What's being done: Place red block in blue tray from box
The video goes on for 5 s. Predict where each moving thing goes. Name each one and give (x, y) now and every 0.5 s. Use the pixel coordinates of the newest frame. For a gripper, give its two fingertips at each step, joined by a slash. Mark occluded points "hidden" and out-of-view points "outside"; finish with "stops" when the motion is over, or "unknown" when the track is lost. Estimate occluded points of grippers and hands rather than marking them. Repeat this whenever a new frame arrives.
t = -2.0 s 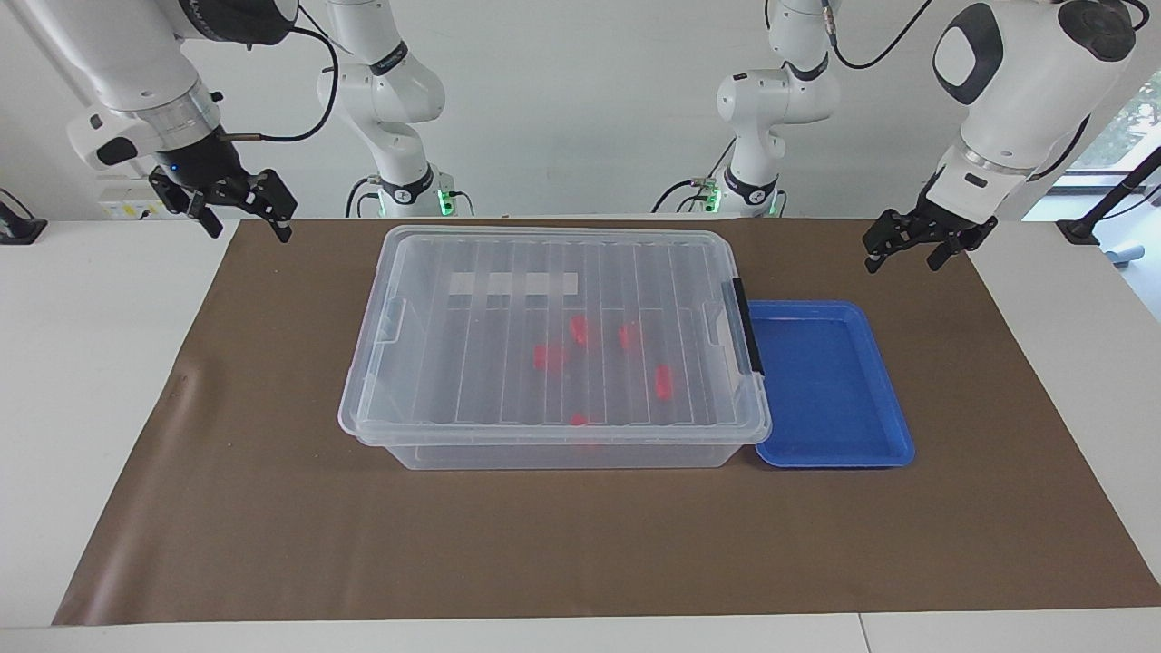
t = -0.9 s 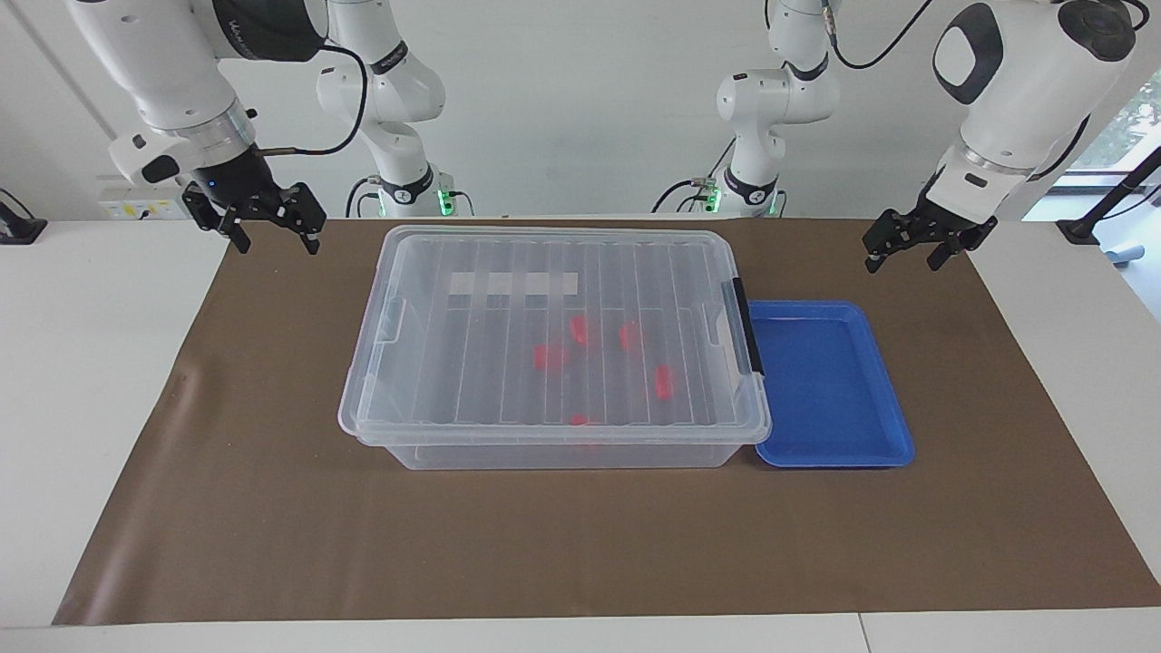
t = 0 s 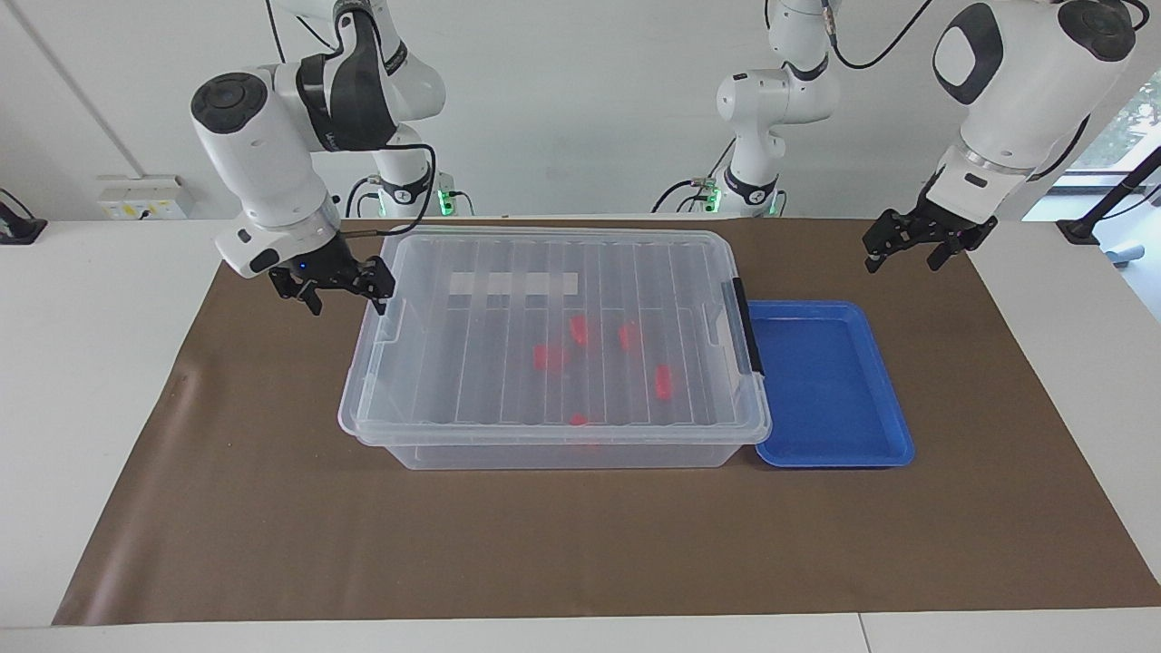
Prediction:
clear plastic box lid: (555, 332) (555, 332) (555, 332) (538, 331) (500, 330) (471, 328) (447, 328) (427, 327) (420, 326) stops
robot's left gripper: (877, 267)/(935, 263) (877, 267)/(935, 263) (877, 267)/(935, 263) (877, 267)/(935, 263) (892, 267)/(948, 262) (887, 267)/(944, 263) (859, 272)/(920, 272) (763, 269)/(823, 272) (682, 296)/(739, 298) (653, 350)/(705, 351) (645, 368)/(693, 369)
robot's right gripper: (320, 310)/(380, 311) (330, 327)/(387, 327) (321, 326)/(377, 326) (309, 327)/(366, 325) (266, 331)/(324, 327) (240, 331)/(298, 325) (217, 329)/(276, 322) (196, 327)/(256, 319) (191, 326)/(251, 317) (188, 326)/(249, 317) (178, 301)/(243, 291)

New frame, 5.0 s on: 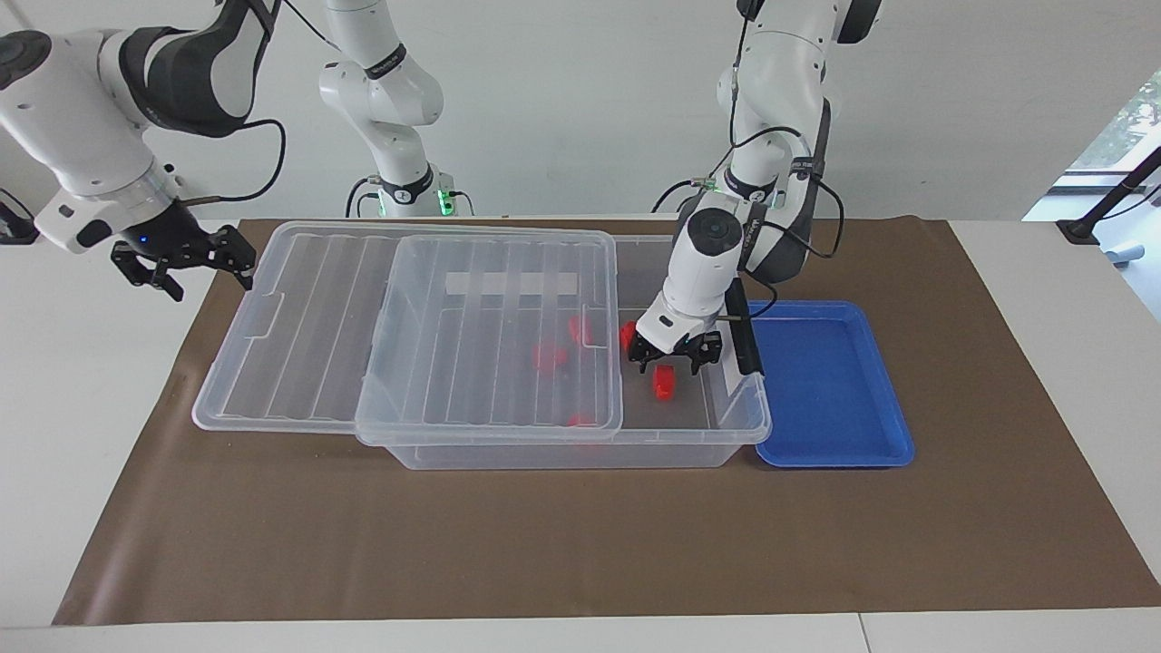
clear plastic box lid: (417, 326) (417, 326) (417, 326) (417, 326) (417, 326) (417, 326) (417, 326) (417, 326) (418, 327) (444, 330) (467, 330)
red block: (664, 381) (664, 381) (665, 383) (688, 348) (734, 324) (804, 339) (831, 372) (822, 395) stops
robot's left gripper: (645, 370)/(692, 370) (645, 375)/(675, 376) (655, 377)/(672, 377) (678, 346)/(697, 346) (716, 312)/(736, 311) (793, 331)/(813, 330) (818, 363)/(836, 363) (809, 388)/(826, 387) (801, 388)/(839, 387) (808, 369)/(858, 367) (834, 312)/(890, 311)
robot's right gripper: (180, 297)/(245, 287) (187, 235)/(256, 227) (217, 250)/(285, 244) (204, 251)/(270, 247) (200, 253)/(267, 248) (186, 276)/(201, 274) (173, 295)/(174, 295) (206, 320)/(206, 320) (233, 326)/(234, 326) (256, 330)/(256, 330) (271, 332)/(272, 332)

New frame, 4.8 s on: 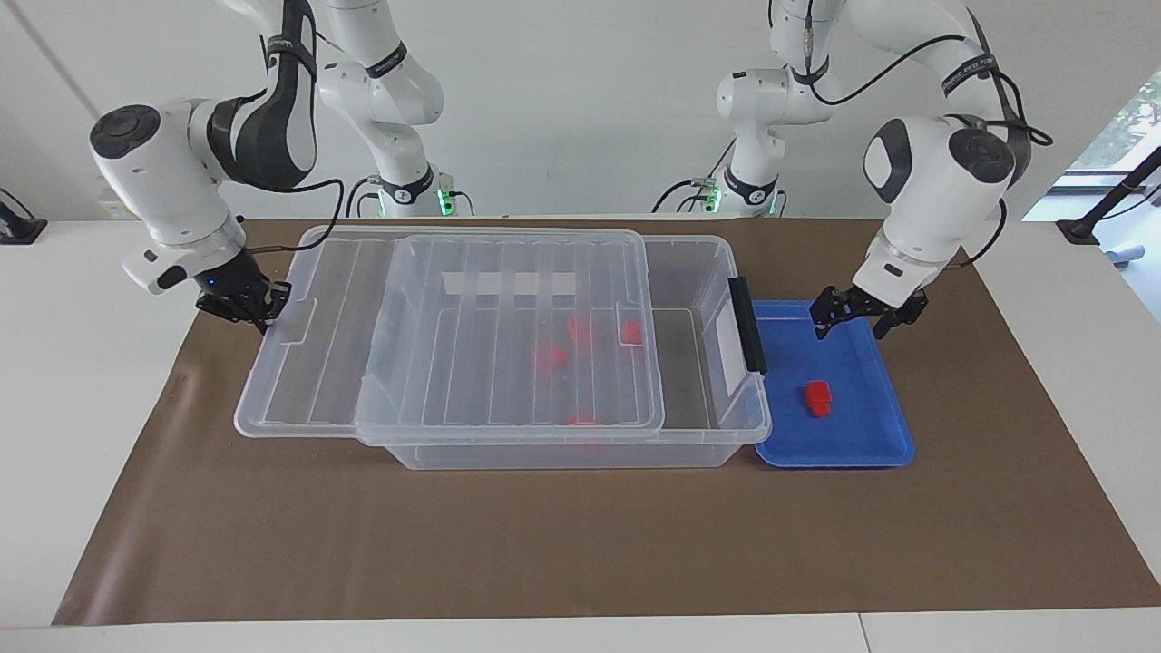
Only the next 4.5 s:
clear plastic box lid: (457, 330) (485, 330) (523, 330) (543, 330) (557, 332) stops
robot's left gripper: (824, 335)/(878, 334) (857, 271)/(917, 270) (897, 244)/(958, 242) stops
robot's right gripper: (268, 331)/(268, 331) (292, 333)/(293, 333) (331, 333)/(332, 333) (348, 332)/(348, 332) (365, 331)/(366, 331) (365, 330)/(365, 330) (344, 293)/(345, 293) (320, 248)/(328, 248) (254, 229)/(310, 233) (241, 236)/(304, 241)

